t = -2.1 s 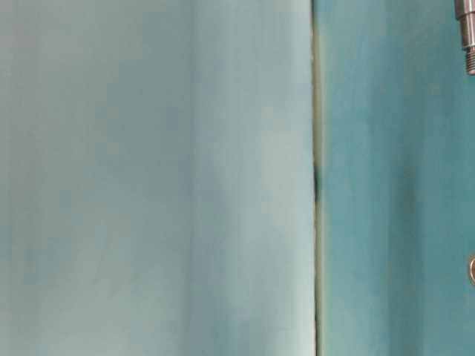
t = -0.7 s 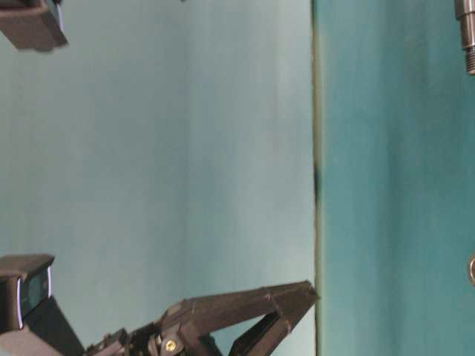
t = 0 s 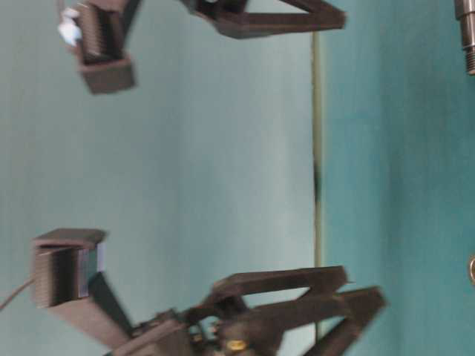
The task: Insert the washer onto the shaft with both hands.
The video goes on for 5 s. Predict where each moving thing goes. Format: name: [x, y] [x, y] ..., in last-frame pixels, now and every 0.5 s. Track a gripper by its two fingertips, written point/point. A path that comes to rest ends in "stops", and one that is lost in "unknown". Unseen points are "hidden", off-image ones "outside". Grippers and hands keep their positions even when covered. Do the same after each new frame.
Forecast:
left gripper: [383, 297]/[345, 275] [445, 303]/[396, 281] [474, 294]/[442, 275] [474, 285]/[450, 267] [474, 281]/[454, 263] [474, 281]/[457, 262] [474, 280]/[460, 261] [474, 280]/[462, 261] [474, 280]/[462, 261] [474, 272]/[473, 264] [474, 273]/[474, 264]
right gripper: [344, 19]/[390, 0] [385, 33]/[434, 1] [416, 26]/[466, 0] [427, 27]/[474, 0] [434, 26]/[474, 0] [440, 25]/[474, 0] [447, 24]/[474, 0] [450, 25]/[474, 0] [450, 25]/[474, 0] [467, 20]/[474, 0] [473, 19]/[474, 7]

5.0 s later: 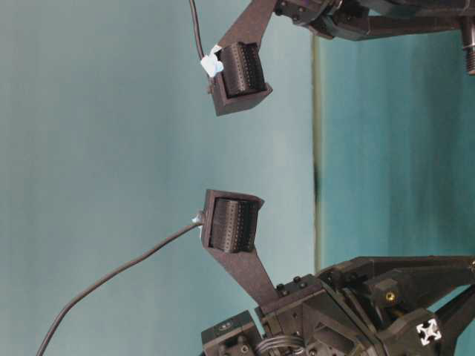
threaded steel shaft: [468, 28] [469, 28] [469, 28] [449, 33] [429, 37] [409, 42] [388, 48] [378, 54] [385, 62] [388, 69] [382, 72]
thick metal washer: [473, 268] [474, 268] [473, 268] [445, 255] [416, 241] [384, 225] [347, 205] [327, 185] [335, 165] [342, 145] [348, 125]
left gripper: [474, 273]/[474, 264] [474, 273]/[474, 264] [474, 273]/[474, 264] [450, 259]/[444, 251] [425, 245]/[412, 238] [394, 228]/[380, 222] [354, 204]/[345, 203] [332, 182]/[326, 183] [340, 161]/[334, 165] [347, 140]/[341, 146] [353, 118]/[348, 127]
right gripper: [474, 19]/[474, 7] [474, 19]/[474, 11] [474, 19]/[474, 11] [456, 24]/[461, 17] [437, 30]/[447, 24] [418, 35]/[430, 30] [396, 40]/[408, 38] [385, 47]/[398, 46] [392, 54]/[406, 54] [395, 60]/[409, 61] [390, 64]/[404, 66]

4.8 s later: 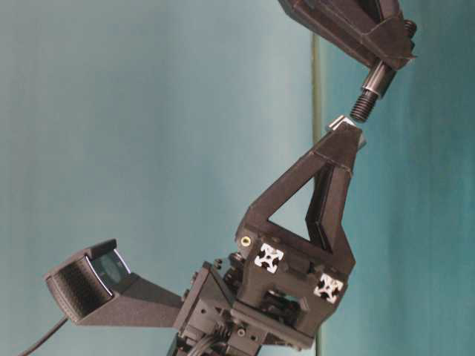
threaded steel shaft: [384, 70] [376, 75] [376, 79] [375, 83] [375, 87] [380, 83] [378, 86] [380, 90] [371, 96] [325, 90] [318, 88]
thick metal washer: [347, 132] [352, 113] [358, 109] [364, 105] [370, 102] [379, 93] [377, 94] [377, 99] [366, 105] [321, 99] [314, 97]
left gripper: [351, 125]/[346, 133] [358, 105]/[352, 115] [364, 101]/[358, 111] [371, 97]/[363, 107] [377, 93]/[369, 103] [385, 80]/[377, 93] [383, 79]/[375, 93] [355, 76]/[380, 99] [342, 75]/[368, 97] [254, 166]/[252, 175] [299, 228]/[285, 222]
right gripper: [393, 62]/[406, 64] [387, 66]/[399, 69] [386, 70]/[399, 73] [386, 74]/[398, 78] [385, 78]/[398, 82] [390, 74]/[403, 78] [388, 76]/[401, 79] [386, 78]/[398, 82] [375, 84]/[387, 88] [329, 80]/[338, 85] [323, 78]/[332, 83]

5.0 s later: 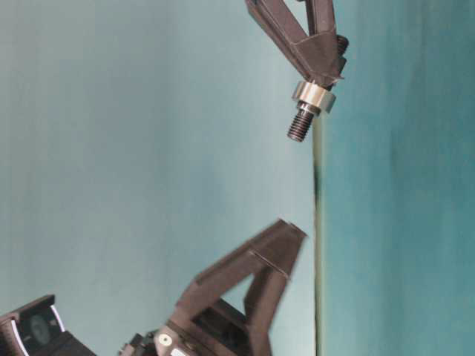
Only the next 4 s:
threaded steel shaft: [318, 88] [326, 85] [332, 84] [332, 84] [333, 84] stops
thick metal washer: [314, 97] [321, 95] [328, 93] [329, 93] [330, 94] [333, 93] stops
left gripper: [299, 228]/[286, 222] [337, 274]/[317, 261] [367, 309]/[341, 291] stops
right gripper: [323, 78]/[332, 83] [330, 76]/[338, 81] [336, 74]/[344, 79] [336, 74]/[344, 79] stops

